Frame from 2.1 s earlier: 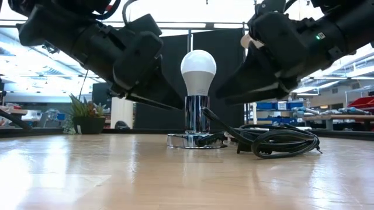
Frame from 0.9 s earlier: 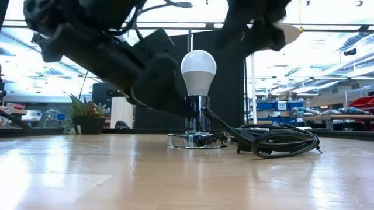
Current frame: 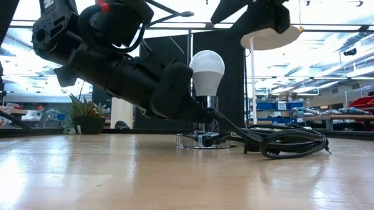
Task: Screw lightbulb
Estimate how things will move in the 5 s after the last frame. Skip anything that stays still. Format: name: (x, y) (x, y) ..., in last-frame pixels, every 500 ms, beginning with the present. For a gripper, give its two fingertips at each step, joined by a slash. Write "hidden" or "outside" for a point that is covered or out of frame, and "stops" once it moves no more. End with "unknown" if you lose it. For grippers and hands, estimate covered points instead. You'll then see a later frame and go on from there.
coiled black power cord: (279, 141) (279, 141) (279, 141) (279, 141) (279, 141) (279, 141) (280, 141) (283, 141) (285, 141) stops
robot's right gripper: (213, 22)/(225, 38) (224, 57)/(233, 71) (215, 86)/(225, 90) (194, 78)/(211, 83) (190, 73)/(209, 79) (180, 72)/(196, 79) (182, 73)/(193, 79) (182, 76)/(189, 81) (183, 72)/(176, 80) (201, 74)/(185, 84) (198, 83)/(181, 93)

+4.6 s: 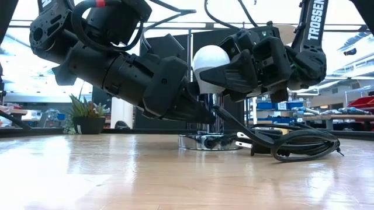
white lightbulb: (211, 68) (211, 68) (210, 69) (209, 69) (208, 70) (206, 70) (204, 71) (202, 71) (196, 69) (206, 70) (207, 66)
coiled black power cord: (288, 142) (287, 142) (287, 142) (286, 142) (284, 142) (283, 141) (282, 141) (281, 141) (280, 141) (280, 141) (284, 141)
robot's right gripper: (202, 75)/(184, 86) (199, 87)/(185, 95) (236, 97)/(223, 108) (241, 70)/(239, 83) (240, 44)/(238, 61) (229, 47)/(228, 62) (217, 61)/(212, 69) (211, 65)/(209, 73) (197, 65)/(198, 74) (212, 65)/(213, 75) (200, 70)/(207, 78)

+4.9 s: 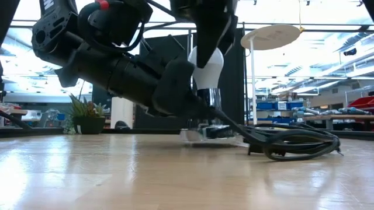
robot's left gripper: (205, 117)/(215, 116) (207, 116)/(220, 116) (211, 123)/(225, 122) (213, 119)/(224, 118) (211, 120)/(222, 118) (211, 120)/(222, 119) (211, 121)/(222, 119) stops
robot's right gripper: (201, 67)/(207, 76) (201, 74)/(208, 81) (201, 74)/(208, 81) (198, 73)/(206, 80) (199, 75)/(221, 82) (183, 73)/(215, 83) (189, 91)/(222, 97) (191, 91)/(218, 98) (196, 91)/(215, 98) (215, 91)/(201, 96) (220, 94)/(195, 93)

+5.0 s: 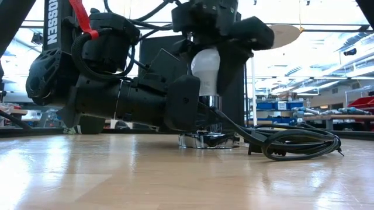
robot's right gripper: (220, 94)/(195, 93) (195, 70)/(208, 84) (185, 74)/(217, 84) (187, 86)/(217, 95) (197, 89)/(218, 96) (215, 91)/(202, 94) (220, 91)/(201, 93) (198, 84)/(219, 95) (185, 83)/(219, 93) (197, 86)/(217, 93) (220, 91)/(196, 91)

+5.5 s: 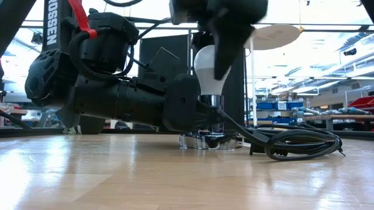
robot's right gripper: (219, 79)/(204, 84) (192, 72)/(222, 81) (195, 92)/(227, 98) (193, 92)/(217, 98) (212, 90)/(208, 97) (224, 96)/(197, 92) (211, 94)/(207, 91) (196, 91)/(226, 97) (200, 90)/(222, 98) (222, 90)/(210, 97) (226, 84)/(201, 82)

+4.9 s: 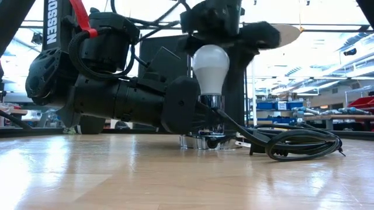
robot's right gripper: (230, 93)/(204, 90) (232, 68)/(212, 73) (221, 61)/(239, 71) (190, 65)/(224, 78) (198, 86)/(227, 93) (202, 92)/(218, 98) (222, 95)/(201, 95) (236, 86)/(210, 83) (233, 68)/(232, 72) (209, 72)/(234, 80) (190, 82)/(226, 89)

